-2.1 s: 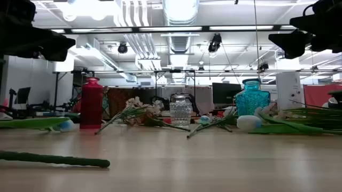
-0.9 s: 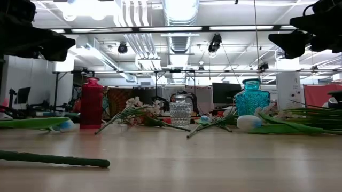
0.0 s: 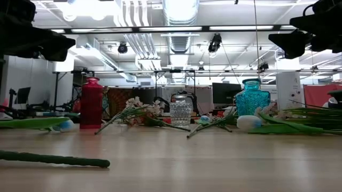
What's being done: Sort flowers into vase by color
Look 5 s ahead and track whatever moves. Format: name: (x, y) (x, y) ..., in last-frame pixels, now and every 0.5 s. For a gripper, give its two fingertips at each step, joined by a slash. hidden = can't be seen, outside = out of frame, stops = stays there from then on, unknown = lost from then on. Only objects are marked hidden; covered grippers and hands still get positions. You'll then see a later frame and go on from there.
blue and white tulip: (35, 124) (35, 124) (35, 124) (35, 124) (35, 124) (35, 124) (35, 124) (35, 124) (36, 124) (48, 116) (70, 60)
robot's left gripper: (72, 43)/(52, 38) (72, 42)/(53, 36) (74, 3)/outside (74, 2)/outside (85, 29)/(76, 8) (72, 41)/(73, 19) (17, 84)/(32, 73) (3, 120)/(19, 116) (8, 132)/(16, 133) (8, 129)/(8, 129) (83, 49)/(83, 48)
robot's right gripper: (290, 28)/(269, 42) (289, 26)/(269, 41) (283, 7)/(267, 30) (283, 7)/(267, 29) (276, 12)/(265, 34) (277, 12)/(265, 35) (276, 18)/(265, 41) stops

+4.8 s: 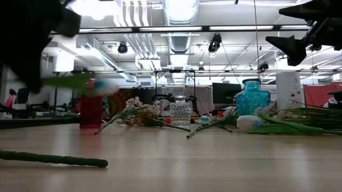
blue and white tulip: (61, 84) (88, 12) (116, 15) (106, 15) (98, 15) (99, 16) (99, 19) (99, 23) (100, 26) (102, 41) (104, 55)
robot's left gripper: (42, 88)/(42, 88) outside outside outside (107, 0)/(107, 0) (107, 6)/(107, 6) (107, 10)/(107, 9) (107, 16)/(107, 15) (107, 16)/(108, 15) (106, 24)/(108, 20) (92, 30)/(95, 24)

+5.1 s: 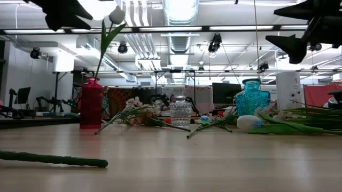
pale pink flower bunch: (307, 115) (307, 115) (307, 115) (307, 115) (307, 115) (307, 115) (307, 115) (307, 115) (306, 112) (284, 88) (249, 52)
robot's left gripper: (91, 27)/(93, 19) (84, 18)/(87, 7) (84, 6)/outside (76, 0)/outside outside (40, 8)/outside outside outside outside outside (69, 11)/(61, 2)
robot's right gripper: (271, 19)/(264, 42) (278, 7)/(265, 35) (267, 16)/(256, 43) (260, 29)/(253, 56) (275, 47)/(280, 65) (337, 57)/(332, 68) outside outside outside outside (277, 26)/(277, 26)

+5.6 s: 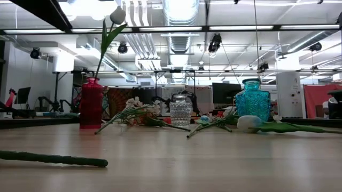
pale pink flower bunch: (207, 10) (193, 24) (183, 38) (181, 51) (179, 63) (179, 76) (180, 82) stops
robot's left gripper: (70, 29)/(66, 30) (84, 19)/(85, 21) (87, 16)/(90, 17) (86, 17)/(89, 17) (85, 18)/(88, 19) (85, 19)/(88, 19) (80, 25)/(82, 24) (35, 41)/(24, 33) outside outside outside
robot's right gripper: outside (189, 21)/(189, 21) (184, 45)/(184, 45) (180, 57)/(181, 57) (180, 62)/(182, 64) (184, 58)/(191, 63) (195, 46)/(203, 55) (202, 38)/(208, 51) (210, 16)/(209, 37) outside/(185, 27) (102, 1)/(117, 36)

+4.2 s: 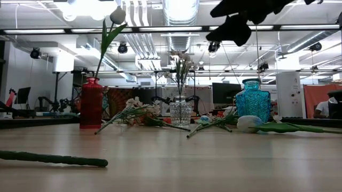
red flower bunch with thick green stem: (41, 158) (41, 158) (41, 158) (41, 158) (41, 158) (41, 145) (40, 124) (40, 102) hidden hidden hidden
robot's right gripper: (209, 12)/(205, 35) outside/(158, 20) (63, 11)/(91, 47) outside/(12, 69) outside outside outside (92, 81)/(93, 81) (156, 21)/(156, 22) outside outside

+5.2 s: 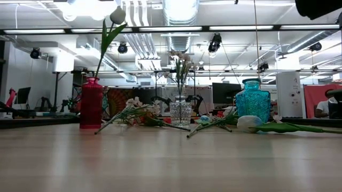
red flower bunch with thick green stem: hidden hidden hidden hidden hidden (125, 5) (126, 11) (130, 10) (146, 11) (185, 12) (225, 13)
robot's right gripper: outside outside outside outside outside outside outside outside outside outside (220, 26)/(220, 26)

